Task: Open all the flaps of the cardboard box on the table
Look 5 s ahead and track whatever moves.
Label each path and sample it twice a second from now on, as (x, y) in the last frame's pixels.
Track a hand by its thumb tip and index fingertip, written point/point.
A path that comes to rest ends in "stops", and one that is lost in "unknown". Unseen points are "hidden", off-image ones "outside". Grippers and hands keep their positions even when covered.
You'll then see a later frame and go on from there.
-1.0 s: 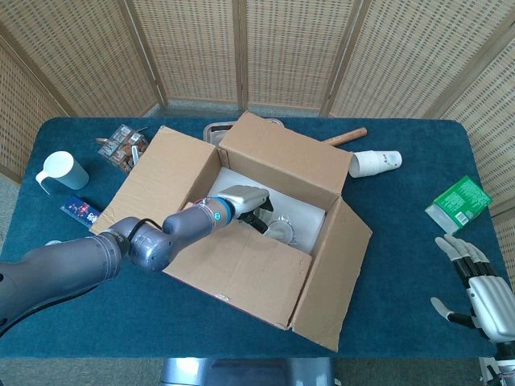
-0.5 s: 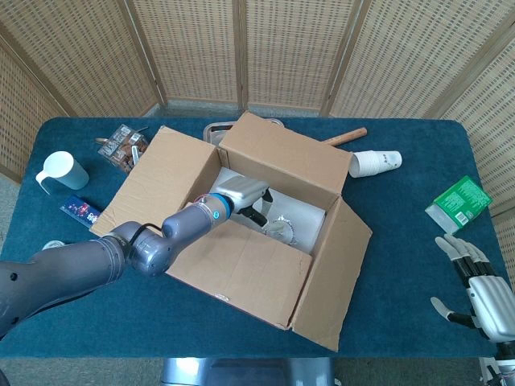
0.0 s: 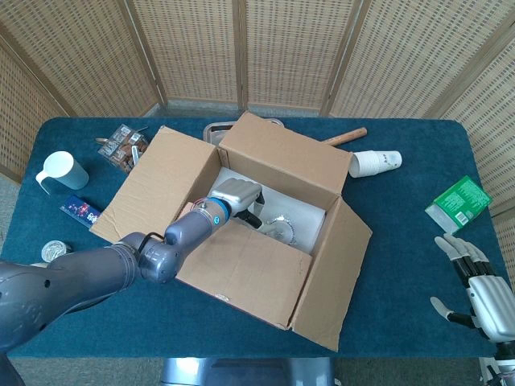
cardboard box: (244, 229) (244, 229) (244, 229) (244, 229) (244, 229) (244, 229) (244, 229) (242, 232) (238, 242) stops
left robot hand: (274, 231)/(256, 216) (273, 233)/(257, 226) (277, 232)/(261, 230) (281, 233)/(261, 231) (283, 242)/(261, 242) (278, 262)/(255, 262) (268, 282)/(244, 286) (257, 305)/(235, 310) (245, 329)/(224, 333) (235, 271)/(232, 266) (178, 238)/(185, 200)
right robot hand: (432, 298)/(436, 238) (432, 298)/(437, 238) (430, 298)/(435, 238) (429, 298)/(433, 238) (428, 299)/(430, 239) (427, 300)/(430, 240) (427, 301)/(429, 240) (426, 301)/(428, 242) (426, 302)/(429, 243) (425, 304)/(426, 244) (421, 307)/(421, 247)

